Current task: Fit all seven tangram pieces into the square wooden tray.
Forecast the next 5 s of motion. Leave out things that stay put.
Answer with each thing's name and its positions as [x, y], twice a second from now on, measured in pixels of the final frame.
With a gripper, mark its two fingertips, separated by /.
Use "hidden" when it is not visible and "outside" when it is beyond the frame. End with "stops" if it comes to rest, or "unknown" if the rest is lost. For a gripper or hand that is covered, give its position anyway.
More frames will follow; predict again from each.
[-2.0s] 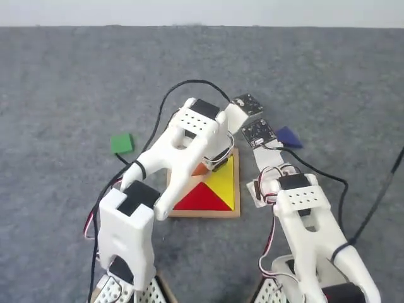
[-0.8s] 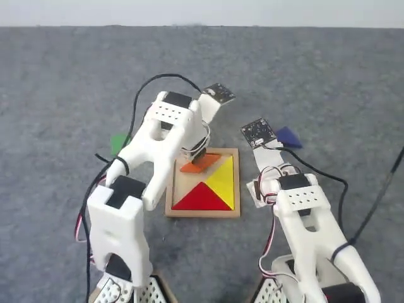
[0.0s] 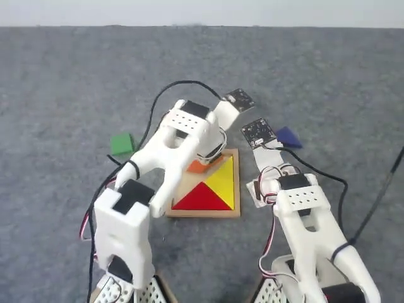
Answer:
left gripper: [199, 160]/[206, 163] [178, 170]/[184, 174] [182, 171]/[188, 175] [186, 167]/[192, 171] [190, 163]/[197, 166] [195, 158]/[201, 162] [194, 157]/[201, 161] [188, 153]/[195, 157] [192, 148]/[198, 151] [200, 152]/[206, 156] [206, 156]/[212, 160]

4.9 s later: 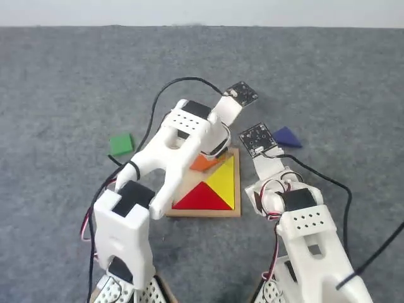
orange parallelogram: [203, 162] [196, 165] [189, 169] [184, 174] [182, 183] [180, 191] stops
left gripper: [207, 156]/[213, 160] [201, 157]/[208, 161] [195, 158]/[202, 162] [188, 159]/[195, 163] [179, 161]/[186, 164] [170, 163]/[177, 166] [130, 153]/[138, 152] [102, 146]/[110, 142] stops
right gripper: [259, 201]/[266, 199] [259, 201]/[266, 199] [259, 201]/[266, 199] [259, 201]/[266, 199] [259, 201]/[266, 199] [259, 201]/[266, 199] [277, 180]/[287, 177] [275, 154]/[288, 148] [259, 146]/[274, 137] stops

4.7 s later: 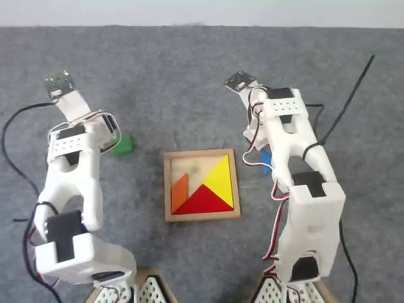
small tan triangle: [263, 141] [264, 143] [266, 145] hidden [266, 146] hidden hidden [266, 147] [264, 148] [259, 152] [252, 154]
small blue triangle: [268, 162] [268, 163] [268, 165] [268, 165] [268, 165] [268, 165] [268, 165] [268, 165] [266, 166] [263, 169] [260, 174]
right gripper: [259, 147]/[274, 137] [260, 148]/[273, 139] [261, 148]/[272, 141] [240, 147]/[249, 141] [256, 140]/[270, 131] [259, 151]/[274, 140] [260, 154]/[275, 143] [259, 151]/[272, 143] [258, 151]/[270, 143] [254, 154]/[266, 146] [247, 158]/[259, 150]

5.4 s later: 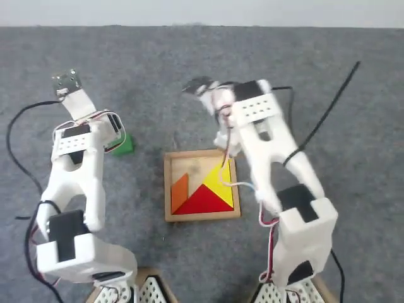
small tan triangle: [234, 151] [208, 172] [200, 178] [195, 183] stops
left gripper: [106, 145]/[114, 142] [35, 155]/[41, 150] [39, 156]/[45, 151] [39, 154]/[45, 149] [39, 152]/[45, 147] [41, 151]/[48, 146] [48, 151]/[54, 146] [56, 151]/[63, 146] [61, 151]/[68, 146] stops
right gripper: [229, 155]/[241, 147] [206, 177]/[210, 165] [200, 184]/[200, 171] [197, 189]/[193, 176] [192, 188]/[194, 177] [186, 182]/[197, 177] [185, 178]/[199, 177] [186, 178]/[200, 176] [186, 177]/[200, 175] stops

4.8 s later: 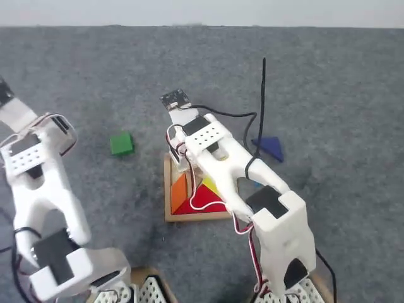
orange parallelogram: [179, 193] [179, 194] [175, 197] stops
small tan triangle: [194, 181] [192, 186] [188, 188] stops
green square: [122, 144] [122, 144] [122, 144] [122, 144] [122, 144] [122, 144] [118, 146] [136, 145] [161, 142] [178, 154] [195, 169]
left gripper: [61, 151]/[68, 146] [61, 151]/[68, 146] [62, 151]/[69, 147] [77, 149]/[88, 145] [107, 146]/[126, 142] [111, 144]/[137, 141] [107, 148]/[132, 144] [126, 146]/[150, 145] [150, 141]/[174, 145] [169, 151]/[192, 159] [186, 164]/[208, 176]
right gripper: [186, 178]/[203, 172] [191, 183]/[203, 179] [198, 180]/[209, 175] [228, 188]/[239, 185] [282, 209]/[292, 207] stops

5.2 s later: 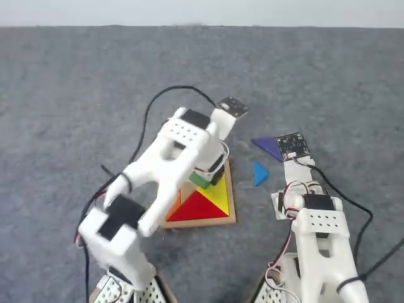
left gripper: [193, 170]/[214, 183] [188, 166]/[210, 179] [187, 167]/[209, 181] [187, 161]/[208, 172] [187, 154]/[207, 162] [186, 162]/[197, 166] [170, 155]/[181, 157] [118, 149]/[128, 147] [110, 149]/[120, 147] [107, 150]/[117, 147] [107, 150]/[117, 147]
right gripper: [283, 209]/[294, 207] [283, 209]/[294, 207] [283, 209]/[294, 207] [283, 209]/[294, 207] [283, 209]/[294, 207] [283, 209]/[294, 207] [284, 205]/[295, 203] [283, 187]/[296, 184] [260, 178]/[276, 175] [249, 176]/[267, 172] [248, 178]/[267, 173]

